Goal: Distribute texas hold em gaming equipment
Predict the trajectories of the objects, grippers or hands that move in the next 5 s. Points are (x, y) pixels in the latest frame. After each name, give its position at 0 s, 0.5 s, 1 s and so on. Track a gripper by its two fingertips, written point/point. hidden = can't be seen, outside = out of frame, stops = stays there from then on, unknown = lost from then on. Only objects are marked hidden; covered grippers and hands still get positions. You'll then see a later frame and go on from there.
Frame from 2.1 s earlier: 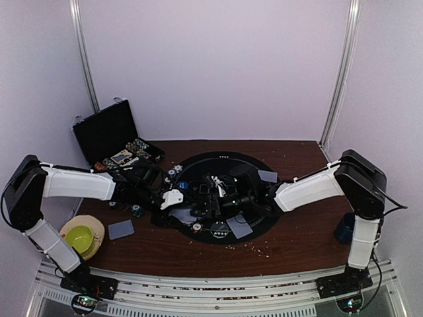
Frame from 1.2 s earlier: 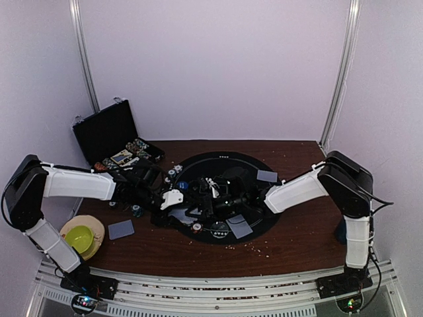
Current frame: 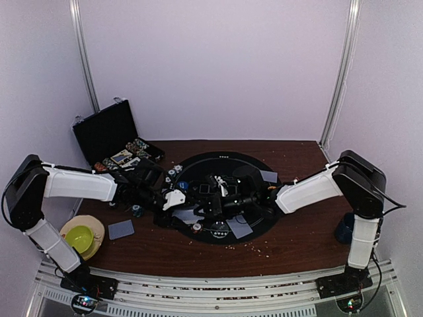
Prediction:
blue-backed playing card: (190, 214) (190, 213) (192, 213) (203, 203) (207, 189) (194, 187) (181, 187) (178, 187) (178, 188) hidden hidden
right gripper: (194, 211)/(195, 214) (195, 211)/(196, 213) (197, 211)/(198, 213) (210, 202)/(211, 204) (213, 188)/(214, 191) (199, 187)/(200, 190) (185, 188)/(186, 190) stops

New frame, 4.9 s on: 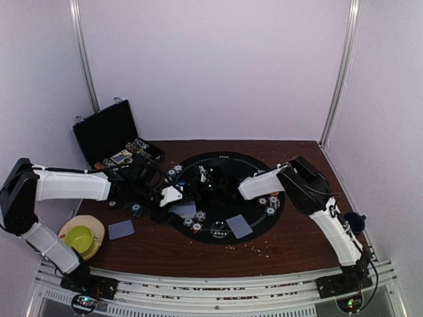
right gripper: (182, 189)/(183, 192) (182, 188)/(182, 191) (179, 187)/(179, 189) (175, 186)/(176, 189) (173, 186)/(174, 189) (174, 187)/(174, 189) (174, 187)/(174, 190) (166, 186)/(167, 189) (166, 187)/(167, 190) (169, 189)/(171, 192) (172, 186)/(175, 193)

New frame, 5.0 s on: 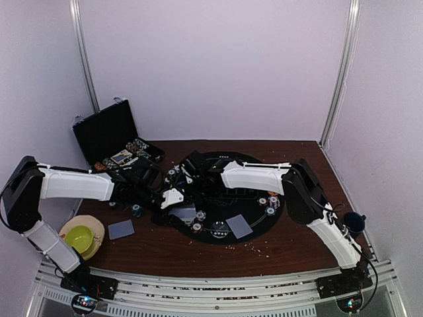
right gripper: (172, 186)/(175, 193) (172, 186)/(176, 193) (176, 186)/(179, 193) (175, 186)/(178, 193) (172, 186)/(175, 193) (171, 186)/(175, 193) (172, 187)/(176, 194) (191, 182)/(195, 195) (202, 177)/(205, 193) (192, 191)/(196, 205) (188, 200)/(192, 211)

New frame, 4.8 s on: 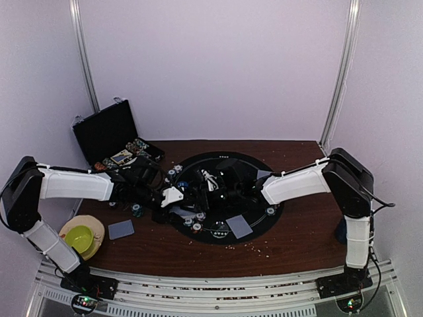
blue-backed playing card: (184, 210) (186, 210) (187, 211) (188, 211) (188, 211) (188, 212) (188, 212) (189, 212) (192, 211) (199, 206) (225, 190)
right gripper: (187, 198)/(192, 211) (188, 201)/(192, 211) (191, 204)/(194, 211) (195, 204)/(198, 209) (199, 205)/(202, 210) (198, 206)/(200, 212) (189, 206)/(191, 212) (190, 208)/(191, 213) (195, 208)/(196, 211) (203, 203)/(204, 206) (229, 188)/(230, 192)

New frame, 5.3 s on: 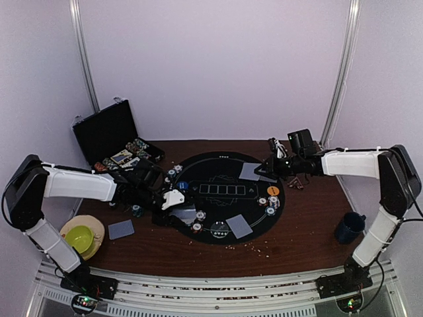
blue-backed playing card: (251, 172) (266, 174) (267, 176) (268, 175) (268, 176) (268, 176) (268, 176) (268, 176) hidden (268, 176) (268, 176)
right gripper: (254, 170)/(255, 173) (269, 172)/(270, 175) (271, 174)/(272, 177) (271, 170)/(276, 176) (271, 168)/(278, 177) (268, 167)/(277, 174) (264, 166)/(272, 172) (253, 167)/(258, 176) (226, 181)/(230, 195) (197, 196)/(203, 208) (188, 202)/(195, 213)

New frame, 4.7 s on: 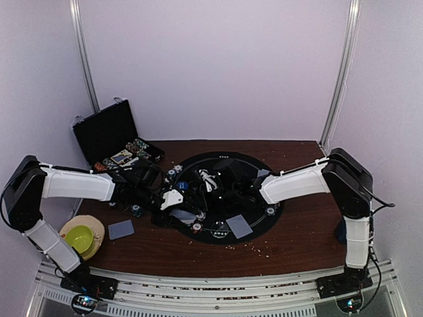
blue-backed playing card: (184, 214) (185, 215) (186, 215) (188, 216) (196, 214) (226, 207) (249, 204) (245, 212) (241, 217) (238, 220) (237, 224)
right gripper: (187, 201)/(194, 213) (189, 203)/(196, 213) (191, 205)/(197, 214) (195, 208)/(199, 214) (205, 209)/(206, 212) (234, 205)/(235, 207) (255, 206)/(256, 208) (251, 214)/(252, 216) (247, 221)/(248, 224) (244, 225)/(246, 227) (243, 228)/(245, 232)

